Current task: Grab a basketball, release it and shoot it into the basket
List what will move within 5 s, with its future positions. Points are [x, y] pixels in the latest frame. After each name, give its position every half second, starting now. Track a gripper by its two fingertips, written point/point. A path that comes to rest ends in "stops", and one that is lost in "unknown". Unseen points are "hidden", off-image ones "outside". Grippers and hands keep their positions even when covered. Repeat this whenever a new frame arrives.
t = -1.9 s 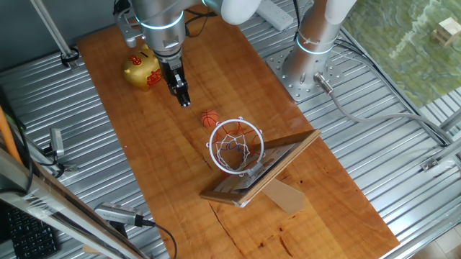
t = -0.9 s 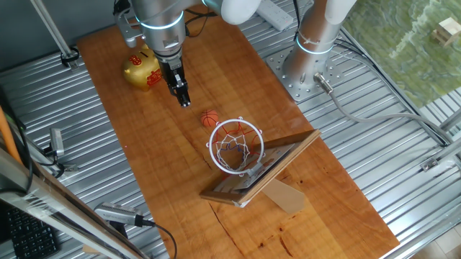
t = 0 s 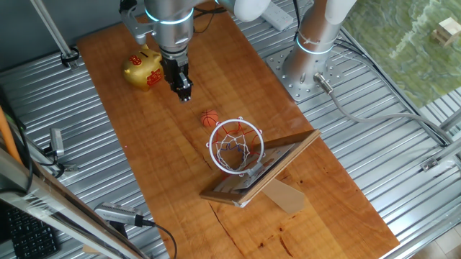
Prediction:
gripper: [183, 101]/[173, 87] [179, 98]/[176, 93] [177, 95]/[177, 95] [178, 94]/[178, 94] [178, 94]/[178, 94] [190, 94]/[190, 94] [195, 100]/[195, 100] stops

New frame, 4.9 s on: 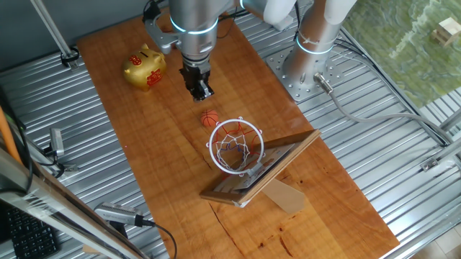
gripper: [197, 99]/[197, 99] [197, 99]/[197, 99] [200, 100]/[200, 100] [207, 102]/[207, 102] [208, 105]/[208, 105] [209, 107]/[209, 107] [209, 108]/[209, 108] [208, 109]/[208, 109] [208, 111]/[208, 111] [208, 110]/[208, 110] [212, 117]/[204, 106]

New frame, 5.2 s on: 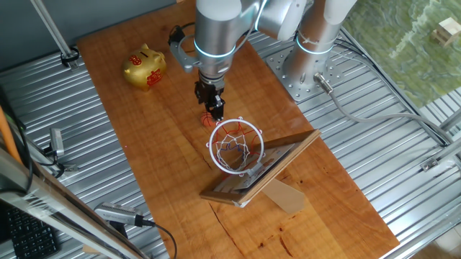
small orange basketball: [210, 119] [210, 119] [210, 119] [210, 119] [210, 119] [210, 119] [209, 119] [208, 118] [206, 115] [204, 113] [205, 108]

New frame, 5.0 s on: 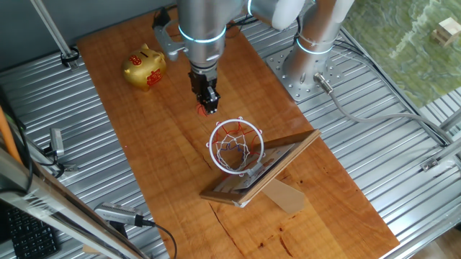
small orange basketball: [205, 108] [200, 106] [203, 106] [209, 104] [215, 103] [223, 102] [223, 104] stops
gripper: [208, 111]/[201, 100] [204, 110]/[196, 98] [207, 109]/[198, 96] [212, 106]/[204, 93] [220, 105]/[212, 92] [227, 105]/[219, 92] [228, 106]/[220, 93] stops

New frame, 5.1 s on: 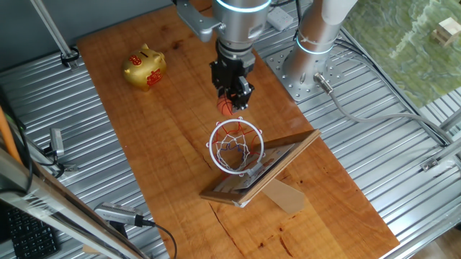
small orange basketball: [227, 106] [231, 114] [233, 124] [235, 131] [237, 137] [236, 139] [236, 141] [236, 142] [235, 147] [195, 145] [97, 124]
gripper: [233, 107]/[221, 95] [237, 115]/[226, 102] [239, 125]/[228, 111] [242, 132]/[232, 118] [243, 139]/[233, 124] [242, 144]/[232, 130] [241, 146]/[232, 131] [241, 146]/[232, 132] [242, 146]/[232, 132] [243, 148]/[230, 129] [246, 150]/[228, 126]

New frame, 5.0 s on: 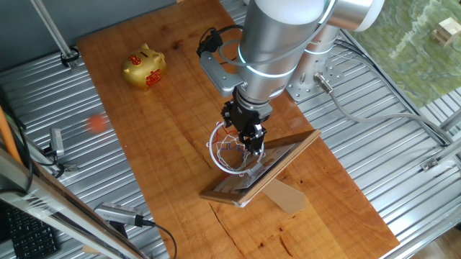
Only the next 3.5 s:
small orange basketball: [97, 124] [46, 138] [66, 133] [80, 123] [91, 109] [94, 99] [84, 102] [73, 115]
gripper: [246, 150]/[228, 126] [246, 150]/[228, 126] [246, 150]/[228, 126] [246, 150]/[228, 126] [246, 150]/[228, 126] [245, 150]/[228, 126] [239, 130]/[221, 108] [235, 92]/[221, 76]

